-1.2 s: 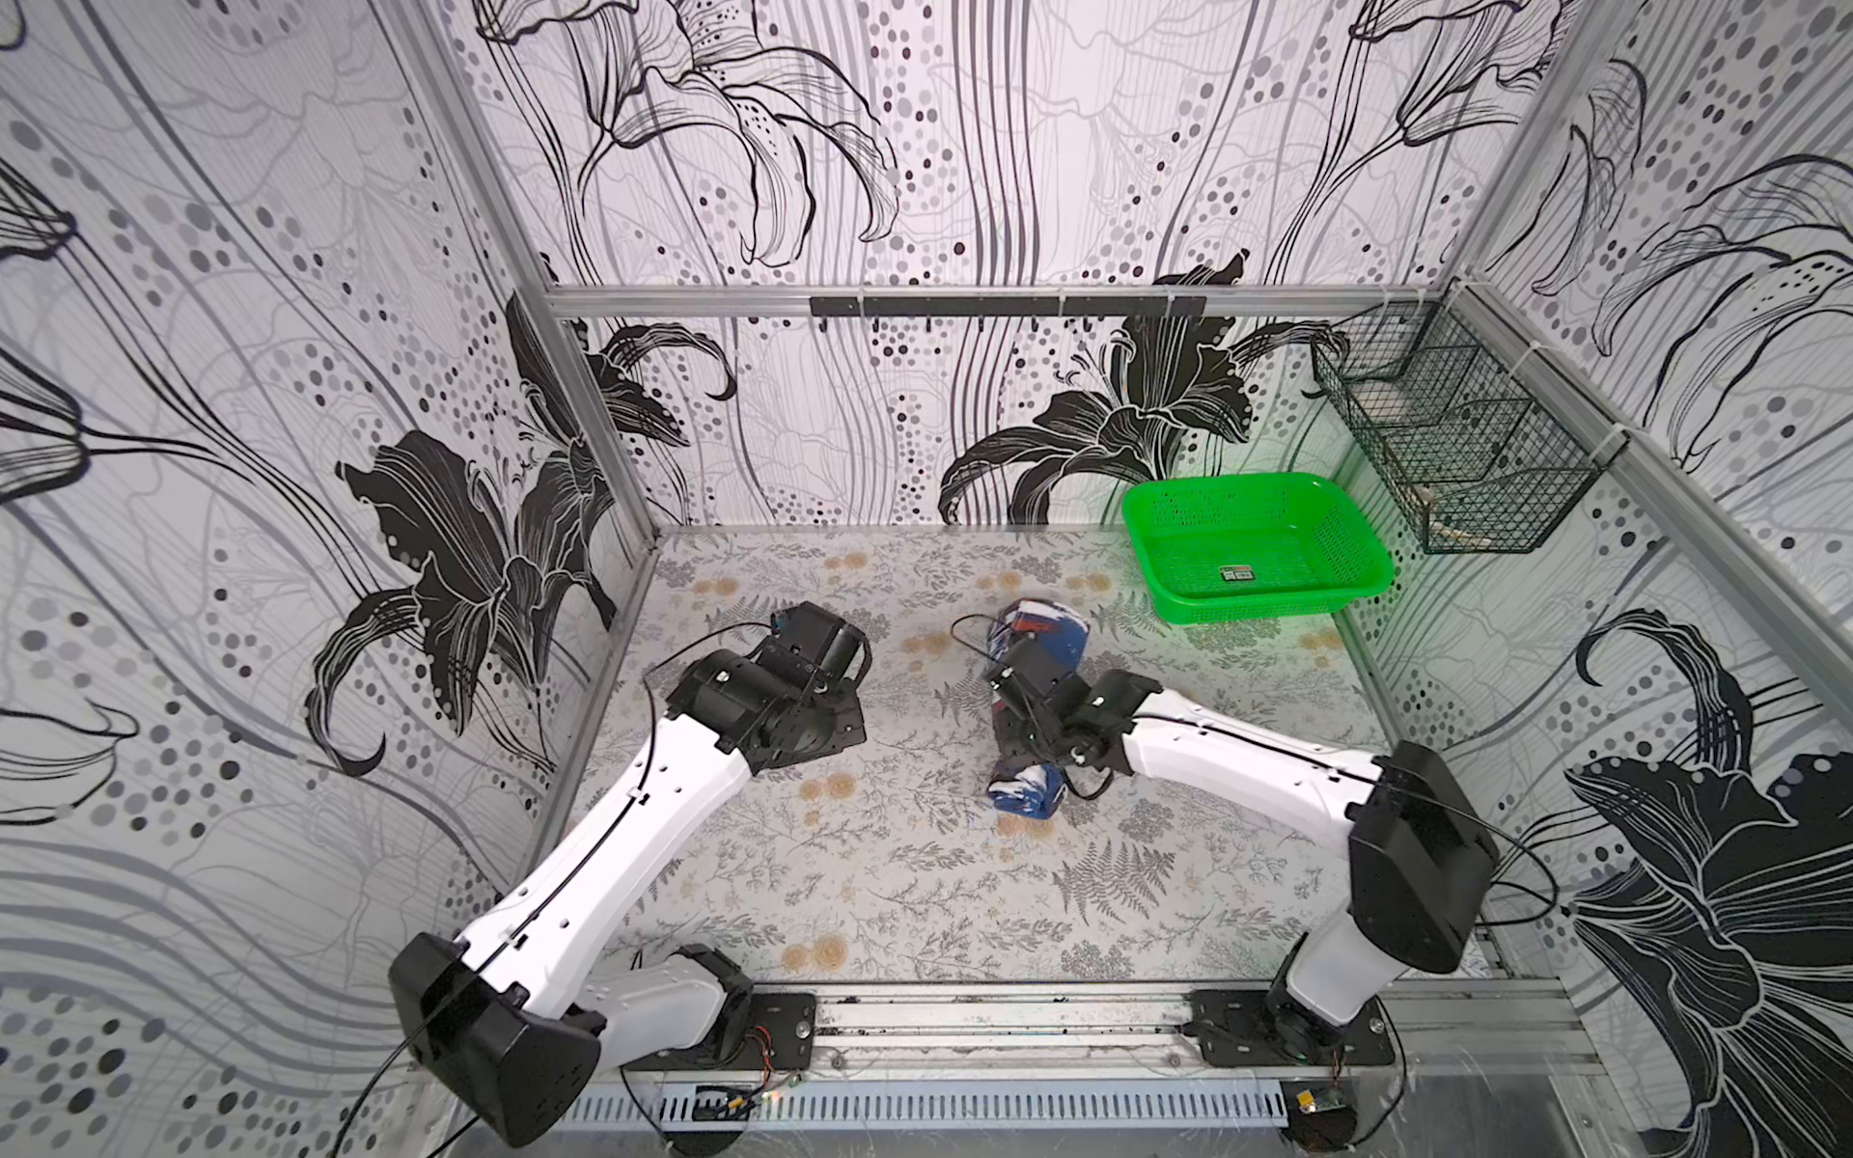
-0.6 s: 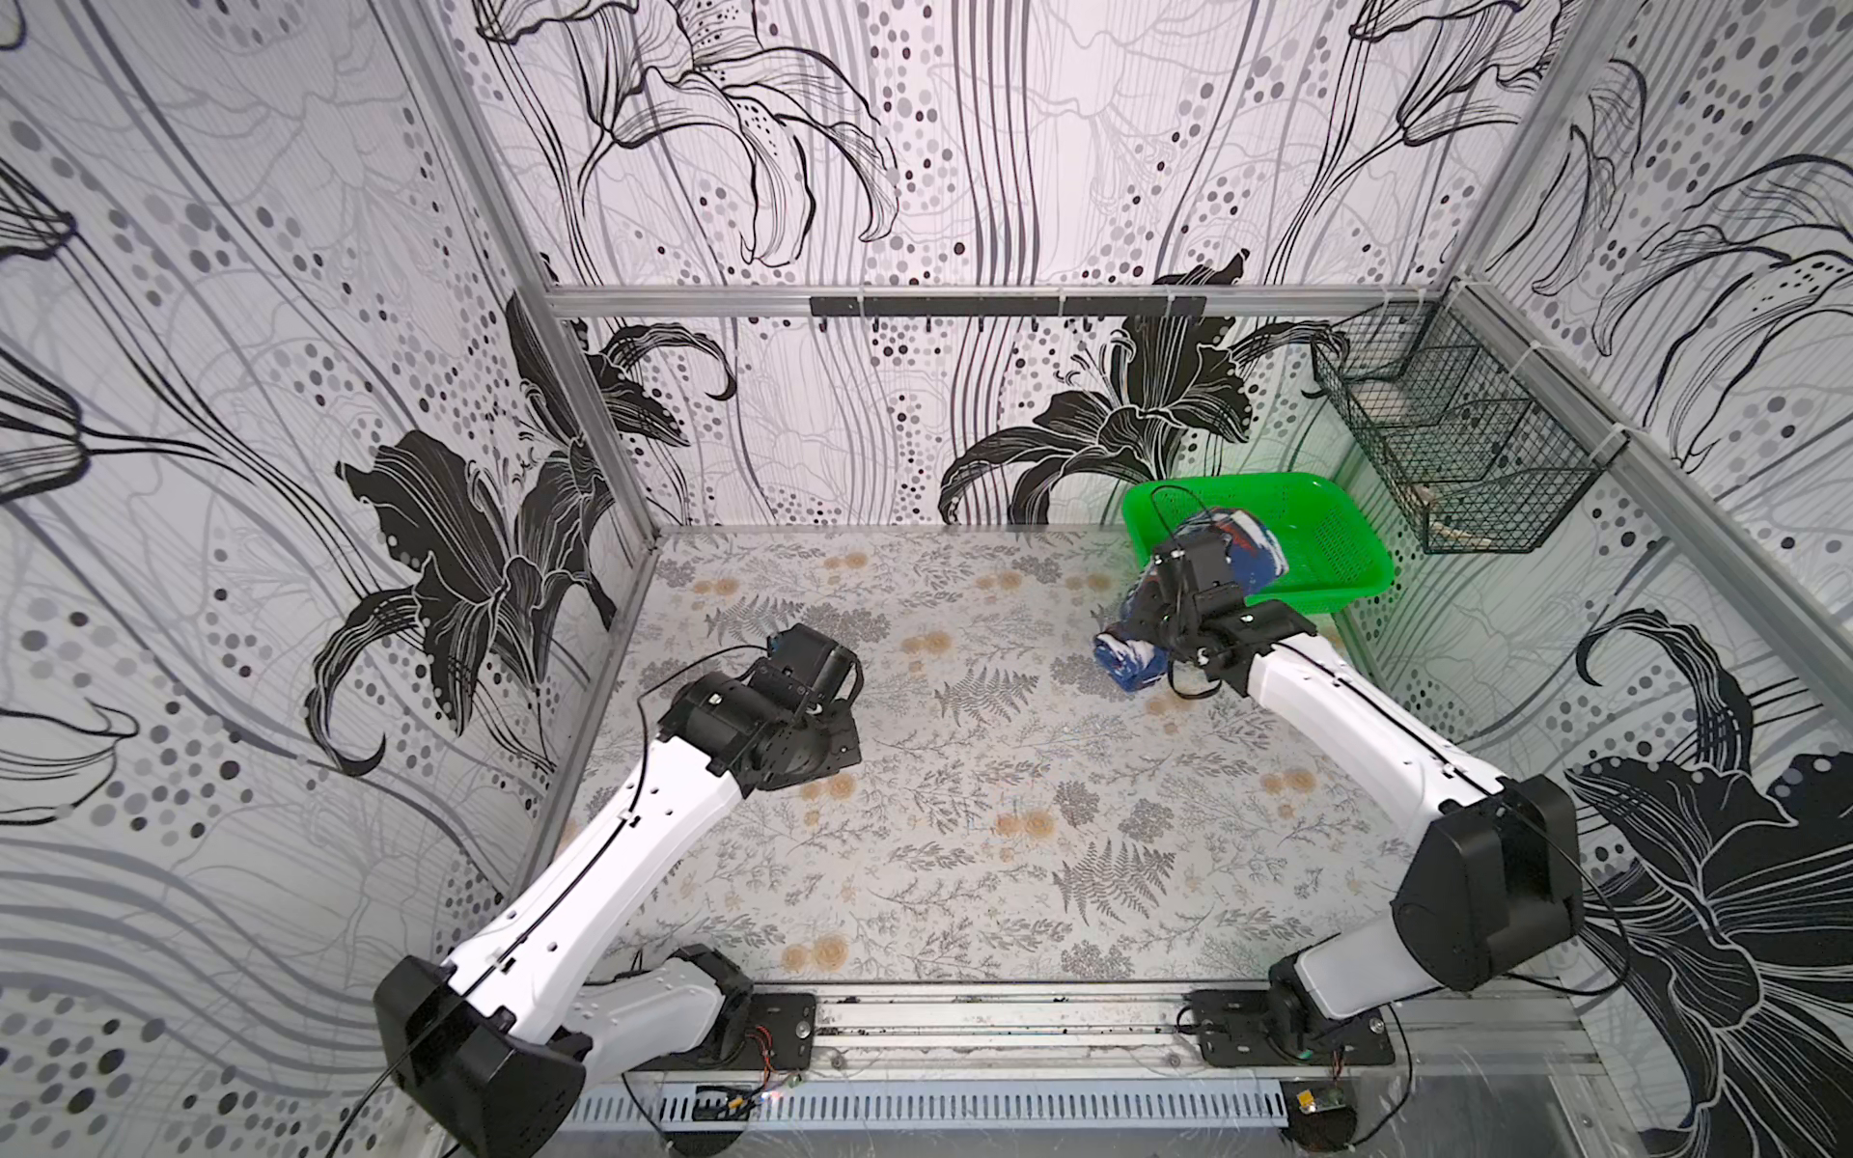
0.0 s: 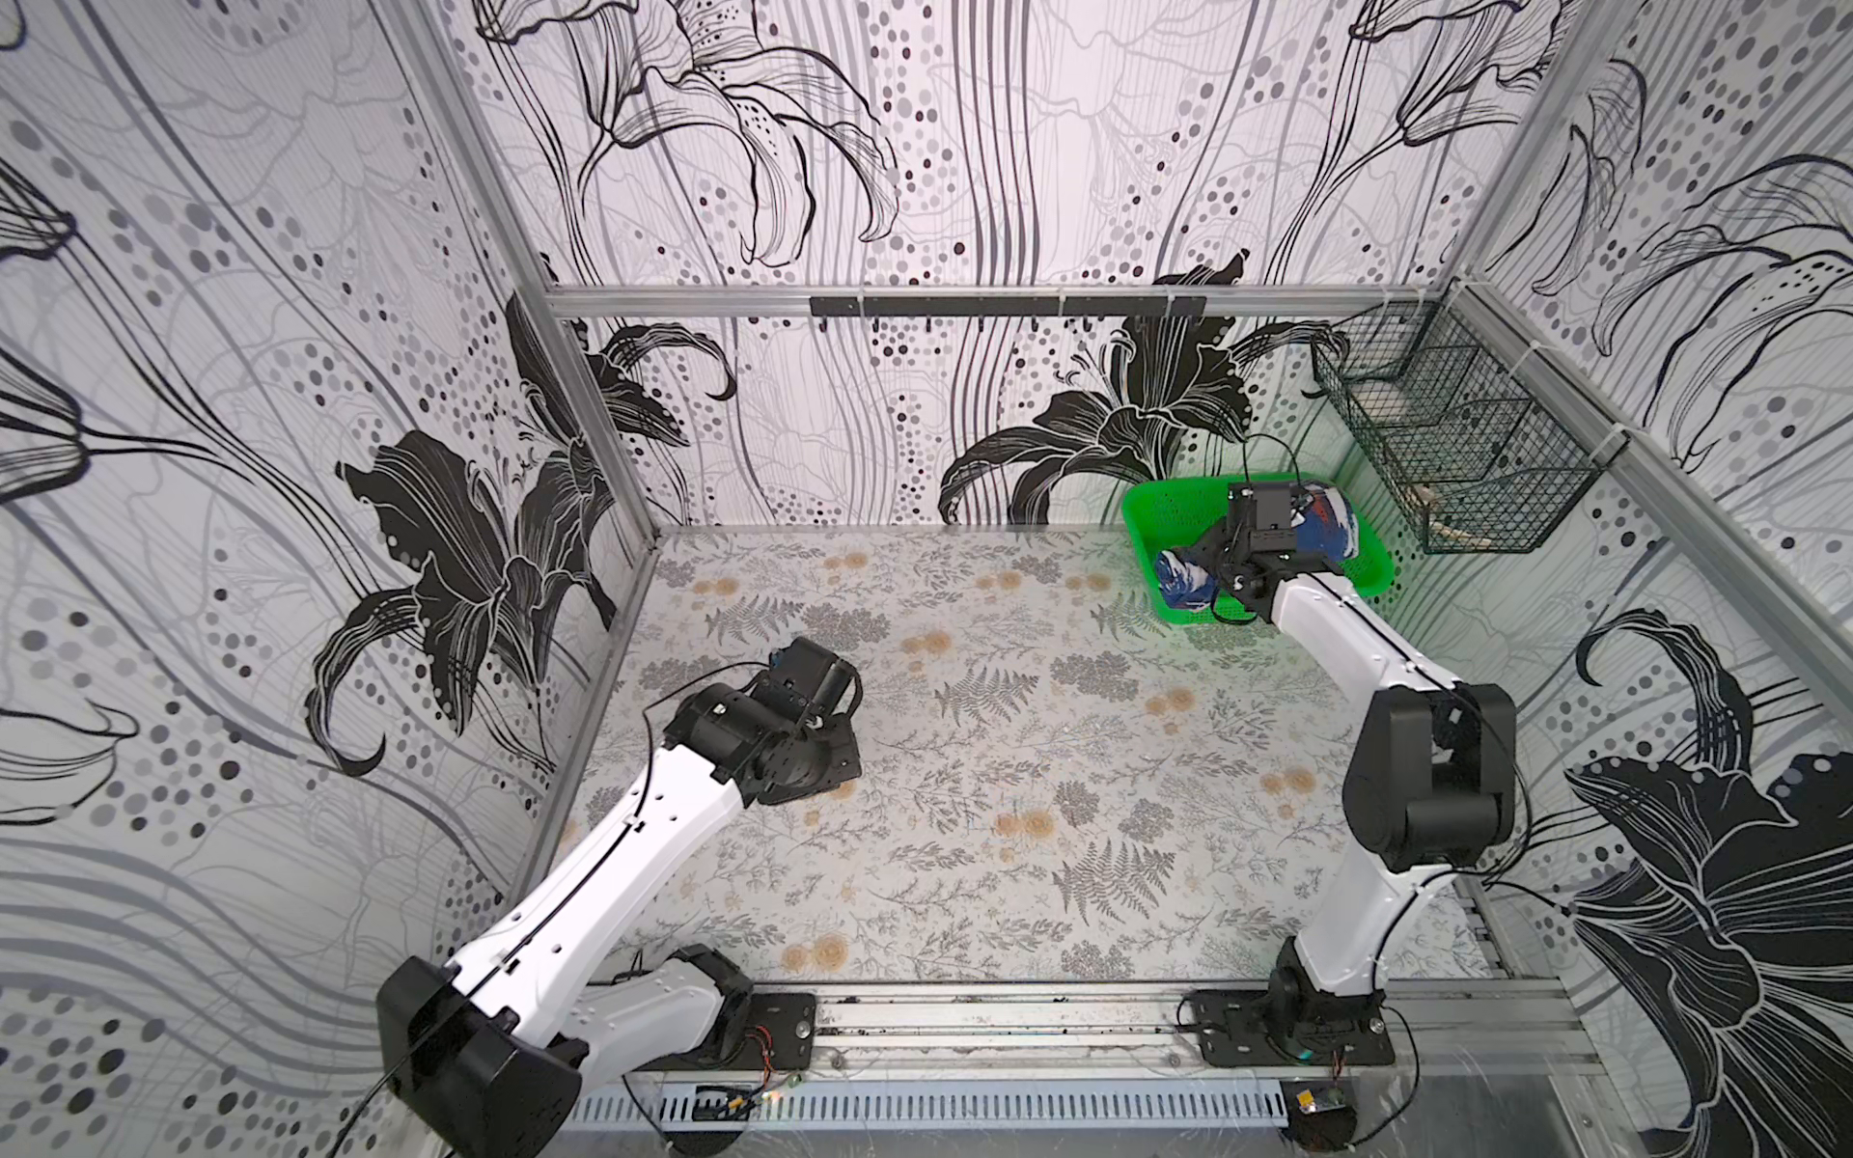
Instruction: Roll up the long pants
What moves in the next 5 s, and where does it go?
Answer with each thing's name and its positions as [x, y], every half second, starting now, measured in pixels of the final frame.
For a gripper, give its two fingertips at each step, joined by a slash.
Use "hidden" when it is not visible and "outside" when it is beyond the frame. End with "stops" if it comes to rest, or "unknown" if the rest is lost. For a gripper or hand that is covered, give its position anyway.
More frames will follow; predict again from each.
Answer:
robot's left gripper: [830, 767]/[831, 767] [832, 769]/[834, 769] [838, 774]/[839, 774] [840, 772]/[841, 772] [838, 775]/[839, 775] [843, 759]/[845, 759] [804, 712]/[881, 684] [748, 693]/[829, 681] [706, 708]/[783, 695] [700, 690]/[773, 675] [696, 676]/[766, 663]
robot's right gripper: [1213, 541]/[1230, 556] [1220, 507]/[1235, 522] [1219, 522]/[1233, 537] [1218, 533]/[1232, 547] [1203, 536]/[1248, 576] [1257, 461]/[1312, 508] [1251, 581]/[1319, 617] [1230, 699]/[1304, 719] [1223, 698]/[1296, 714] [1202, 693]/[1273, 700] [1197, 691]/[1267, 695]

